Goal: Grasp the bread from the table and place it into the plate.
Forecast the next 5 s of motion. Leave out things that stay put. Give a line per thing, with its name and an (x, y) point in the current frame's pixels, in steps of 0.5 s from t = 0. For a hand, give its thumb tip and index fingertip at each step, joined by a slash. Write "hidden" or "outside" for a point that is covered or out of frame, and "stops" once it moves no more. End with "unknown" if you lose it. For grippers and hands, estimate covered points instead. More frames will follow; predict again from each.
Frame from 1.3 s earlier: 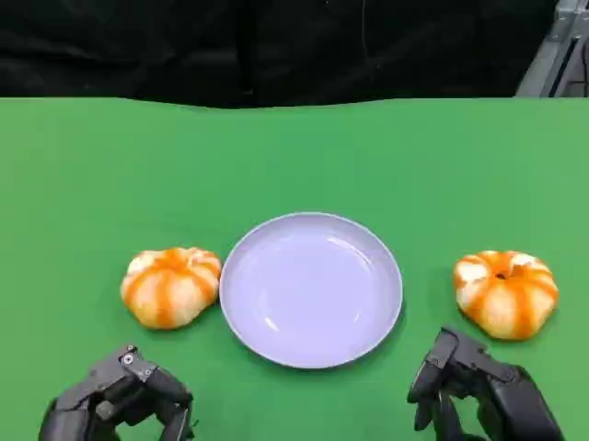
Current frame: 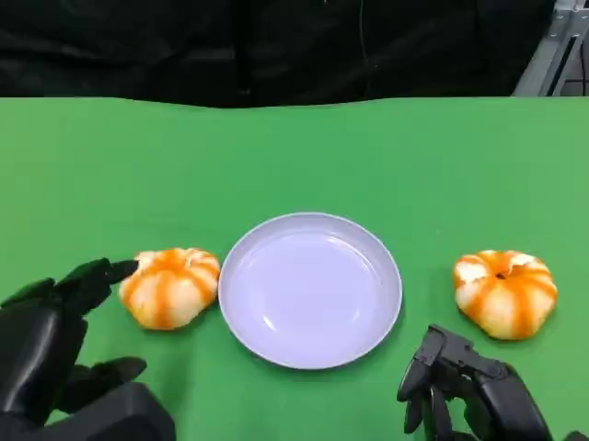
orange-striped ring bread: (171, 288) (171, 288) (171, 288) (171, 288) (173, 286) (175, 283) (189, 266) (207, 245) (224, 223) (252, 221) (281, 218)
left robot hand: (144, 365)/(136, 266) (141, 341)/(137, 235) (144, 323)/(144, 214) (172, 328)/(176, 229) (179, 320)/(179, 238) (181, 310)/(175, 246) (193, 296)/(188, 235) (209, 281)/(205, 220) (224, 266)/(223, 204) (244, 262)/(254, 205) (265, 257)/(285, 205)
right robot hand: (433, 389)/(400, 399) (426, 390)/(393, 400) (420, 390)/(387, 401) (417, 389)/(384, 401) (418, 390)/(385, 402) (420, 393)/(387, 404) (419, 393)/(386, 404) (417, 392)/(385, 404) (415, 391)/(384, 403) (412, 391)/(380, 403) (410, 391)/(376, 403)

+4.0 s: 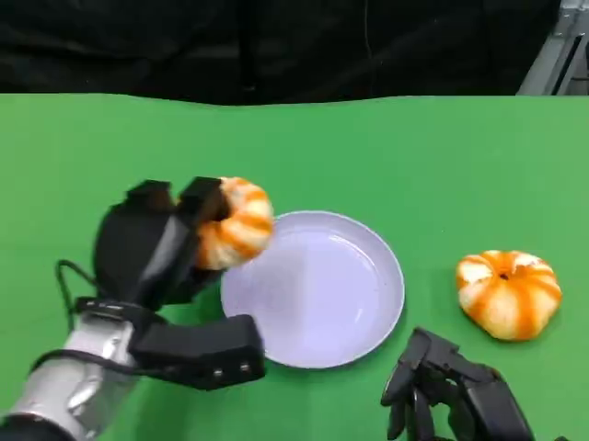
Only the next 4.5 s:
orange-striped ring bread: (224, 223) (252, 221) (281, 218) (309, 216) (337, 244) (354, 252) stops
left robot hand: (224, 266)/(223, 204) (244, 262)/(254, 205) (265, 257)/(285, 205) (286, 253)/(316, 206) (293, 279)/(306, 249) (301, 296)/(309, 256) (272, 292)/(281, 237) (232, 308)/(244, 261) (201, 346)/(216, 312) (170, 383)/(188, 363)
right robot hand: (415, 391)/(384, 403) (412, 391)/(380, 403) (410, 391)/(376, 403) (407, 391)/(373, 403) (407, 391)/(373, 403) (407, 390)/(373, 402) (410, 389)/(376, 401) (417, 388)/(383, 398) (426, 388)/(392, 393) (434, 387)/(401, 389)

